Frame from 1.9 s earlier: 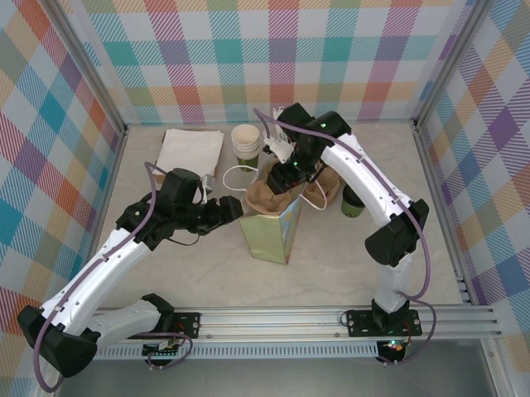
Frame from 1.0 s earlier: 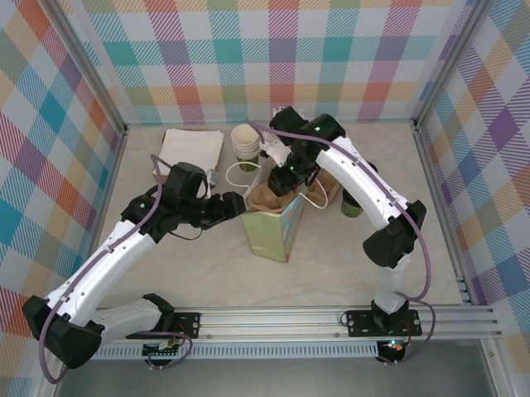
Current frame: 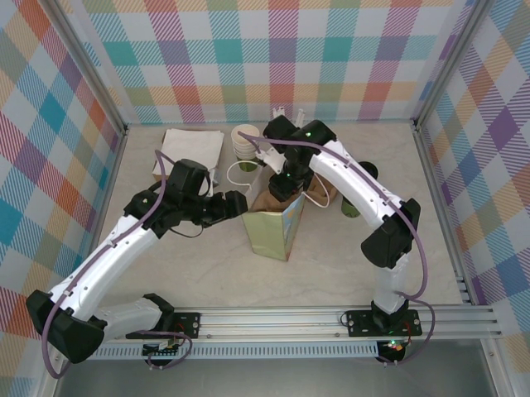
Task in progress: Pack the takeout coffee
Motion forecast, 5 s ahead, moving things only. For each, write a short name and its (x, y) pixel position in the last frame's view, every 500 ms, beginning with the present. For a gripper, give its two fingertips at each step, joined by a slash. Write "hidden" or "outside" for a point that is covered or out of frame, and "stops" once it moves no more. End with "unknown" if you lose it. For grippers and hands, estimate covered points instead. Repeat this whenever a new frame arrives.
brown pulp cup carrier: (274, 198) (275, 202) (274, 204) (275, 206) (275, 208) (276, 210) (277, 213) (277, 212) (277, 209) stops
robot's left gripper: (227, 214)/(246, 207) (229, 211)/(247, 203) (227, 208)/(246, 200) (222, 205)/(241, 197) (221, 204)/(240, 197) (222, 204)/(242, 197) (226, 204)/(244, 197) (227, 203)/(245, 197) (227, 204)/(246, 197) (223, 201)/(246, 193) (212, 185)/(237, 181)
robot's right gripper: (281, 195)/(290, 186) (276, 197)/(284, 187) (274, 199)/(281, 188) (276, 203)/(283, 192) (278, 204)/(285, 193) (279, 206)/(286, 195) (279, 210)/(286, 199) (277, 210)/(288, 195) (273, 203)/(289, 184) (272, 187)/(292, 167) (285, 168)/(312, 151)

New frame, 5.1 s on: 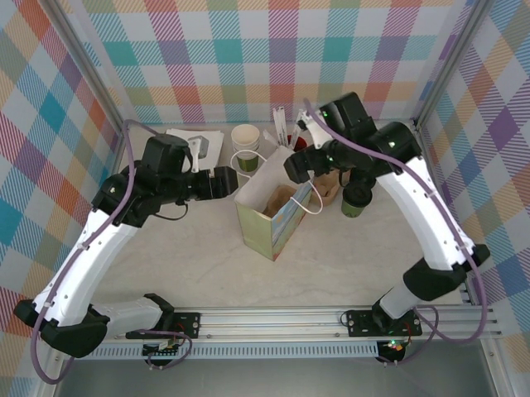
printed paper bag with handles: (273, 203) (273, 203) (273, 203) (273, 203) (273, 203) (273, 203) (273, 204) (272, 204) (267, 204) (263, 203) (263, 203)
brown pulp cup carrier: (278, 208) (278, 208) (278, 208) (278, 208) (278, 208) (278, 208) (275, 207) (267, 207) (263, 208) (258, 208) (258, 208)
robot's left gripper: (209, 182)/(235, 179) (210, 169)/(236, 171) (219, 154)/(245, 160) (245, 143)/(270, 153) (258, 148)/(281, 160) (265, 155)/(273, 160) (265, 157)/(265, 157) (252, 162)/(252, 161) (239, 163)/(239, 163) (232, 172)/(239, 165) (212, 168)/(232, 158)
robot's right gripper: (291, 167)/(320, 151) (309, 185)/(341, 173) (320, 206)/(351, 201) (318, 217)/(348, 217) (321, 216)/(352, 216) (323, 216)/(354, 216) (335, 211)/(369, 210) (348, 204)/(380, 209) (347, 206)/(378, 210) (344, 213)/(374, 215) (343, 212)/(373, 214)

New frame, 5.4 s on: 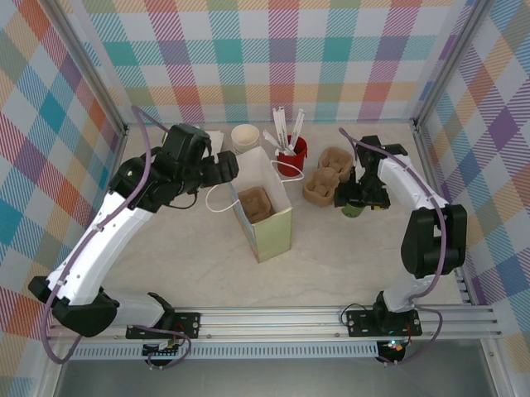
green coffee cup with black lid: (354, 201) (354, 201) (354, 201) (356, 200) (359, 199) (359, 202) (356, 208) (355, 212) (351, 209) (347, 197) (335, 188)
robot's left gripper: (197, 171)/(229, 163) (188, 177)/(223, 172) (188, 178)/(224, 173) (189, 179)/(224, 175) (189, 174)/(225, 170) (200, 151)/(234, 158) (223, 146)/(249, 159) (239, 154)/(247, 159) (246, 158)/(248, 159) (251, 159)/(252, 160) (253, 160)/(254, 160)
robot's right gripper: (341, 207)/(371, 208) (342, 200)/(371, 201) (341, 200)/(369, 201) (342, 202)/(368, 202) (345, 200)/(371, 199) (345, 204)/(372, 204) (342, 208)/(368, 209) (341, 212)/(368, 212) (337, 209)/(365, 209) (335, 198)/(365, 197) (327, 189)/(355, 188)

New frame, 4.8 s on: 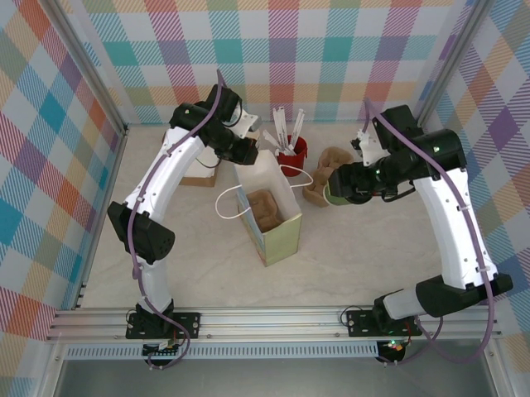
printed paper bag with handles: (270, 208) (274, 209) (280, 210) (283, 210) (283, 210) (283, 211) (283, 211) (288, 210) stops
brown pulp cup carrier: (266, 213) (270, 213) (276, 214) (278, 215) (278, 215) (278, 215) (278, 215) (283, 214) stops
green coffee cup with black lid: (344, 189) (320, 185) (287, 188) (281, 191) (285, 199) (290, 203) (291, 203) (299, 204) (304, 205) (300, 207) (298, 208)
robot's right gripper: (333, 190)/(362, 190) (310, 187)/(337, 184) (276, 190)/(303, 185) (267, 194)/(295, 187) (271, 203)/(298, 194) (276, 207)/(302, 197) (276, 208)/(302, 198) (286, 203)/(312, 195) (290, 210)/(315, 201) (281, 214)/(305, 203) (285, 212)/(308, 200)

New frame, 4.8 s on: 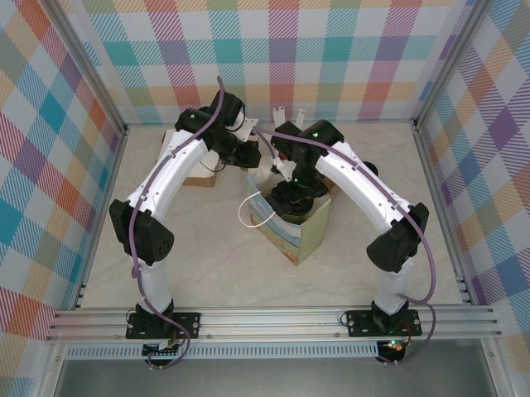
robot's right gripper: (283, 213)/(307, 201) (288, 216)/(311, 203) (292, 221)/(314, 207) (293, 223)/(315, 209) (293, 224)/(315, 210) (295, 227)/(315, 211) stops

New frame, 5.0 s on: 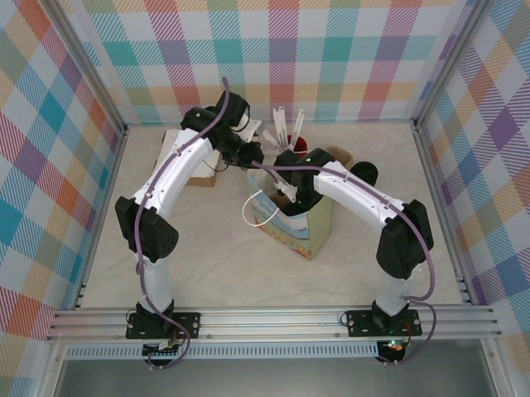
robot's left gripper: (257, 165)/(260, 165) (257, 165)/(260, 166) (256, 165)/(260, 166) (249, 164)/(266, 166) (224, 148)/(251, 151) (218, 166)/(244, 173) (226, 165)/(251, 170) (245, 176)/(264, 175) (246, 173)/(259, 172) (250, 166)/(261, 167) (250, 166)/(262, 167)
robot's right gripper: (294, 229)/(314, 214) (294, 230)/(314, 214) (294, 227)/(314, 211) (294, 226)/(314, 210) (293, 219)/(315, 204) (298, 200)/(323, 186) (298, 201)/(323, 188) (296, 205)/(320, 192) (296, 212)/(317, 198) (291, 215)/(312, 200) (294, 215)/(313, 198)

